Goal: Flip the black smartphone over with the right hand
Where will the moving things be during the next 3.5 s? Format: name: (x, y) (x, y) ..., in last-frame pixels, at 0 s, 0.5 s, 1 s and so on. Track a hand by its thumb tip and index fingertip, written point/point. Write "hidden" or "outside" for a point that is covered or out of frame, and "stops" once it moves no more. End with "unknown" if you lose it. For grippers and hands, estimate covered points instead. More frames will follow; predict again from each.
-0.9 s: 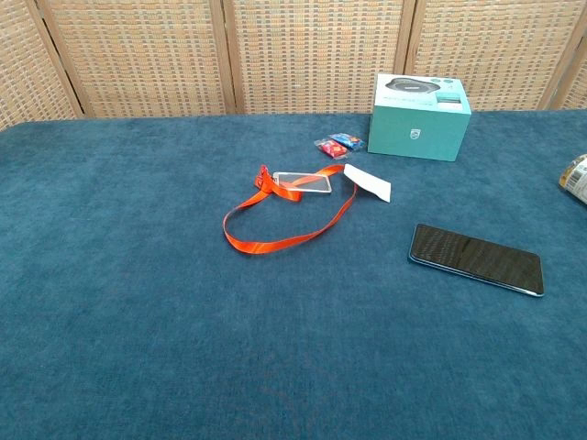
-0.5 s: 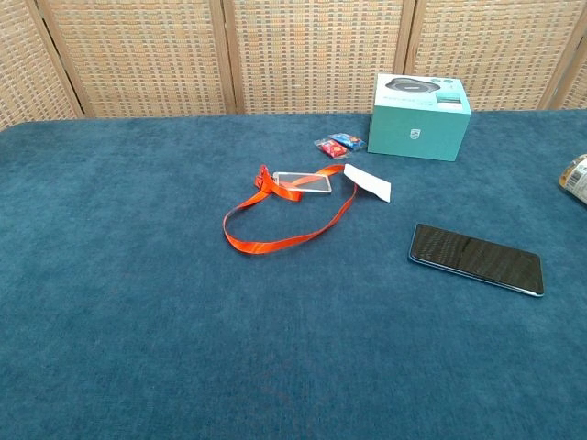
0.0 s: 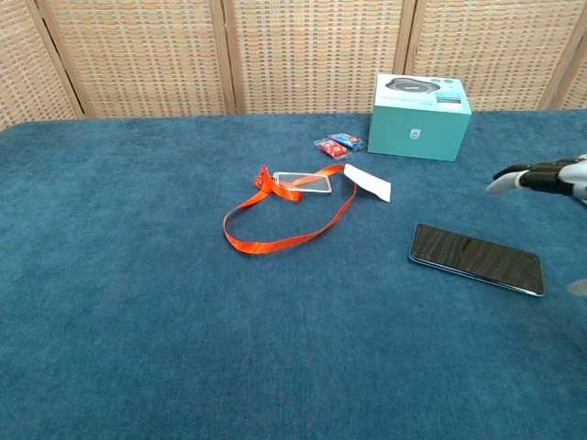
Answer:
black smartphone with blue back: (477, 259) (477, 259) (477, 259) (476, 259) (488, 233) (495, 215) stops
right robot hand: (569, 289)/(487, 191) (475, 284)/(419, 217) (461, 282)/(413, 224) (462, 282)/(418, 225) (476, 242)/(440, 208) (498, 202)/(465, 177) (524, 176)/(490, 142) (534, 196)/(495, 122)

